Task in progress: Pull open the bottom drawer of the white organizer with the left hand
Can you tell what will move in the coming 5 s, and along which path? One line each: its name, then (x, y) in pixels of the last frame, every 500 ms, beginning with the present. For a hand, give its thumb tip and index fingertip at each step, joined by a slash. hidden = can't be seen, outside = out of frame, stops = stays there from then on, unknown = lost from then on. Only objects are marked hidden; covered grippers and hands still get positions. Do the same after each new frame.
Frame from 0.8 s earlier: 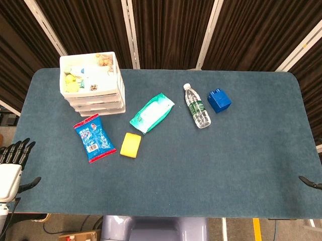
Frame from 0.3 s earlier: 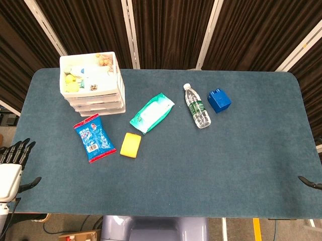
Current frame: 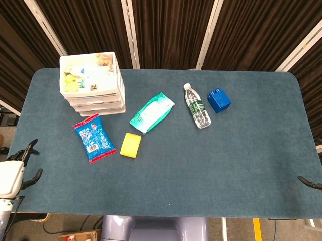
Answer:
left robot hand: (41, 169)/(37, 140) (55, 149)/(55, 128) (78, 132)/(79, 116) (92, 124)/(92, 111) (99, 121)/(99, 109) (104, 119)/(104, 107) (107, 118)/(107, 108) (108, 123)/(109, 112) (103, 130)/(105, 118) (94, 129)/(99, 118) (89, 122)/(95, 114)

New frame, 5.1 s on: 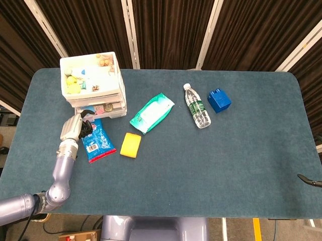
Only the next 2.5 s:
clear plastic drawer: (99, 108) (99, 108) (100, 113) (100, 118) stops
left robot hand: (88, 121)/(94, 113) (90, 121)/(96, 114) (90, 127)/(97, 122) (91, 132)/(98, 128) (88, 138)/(87, 116) (63, 158)/(59, 126)

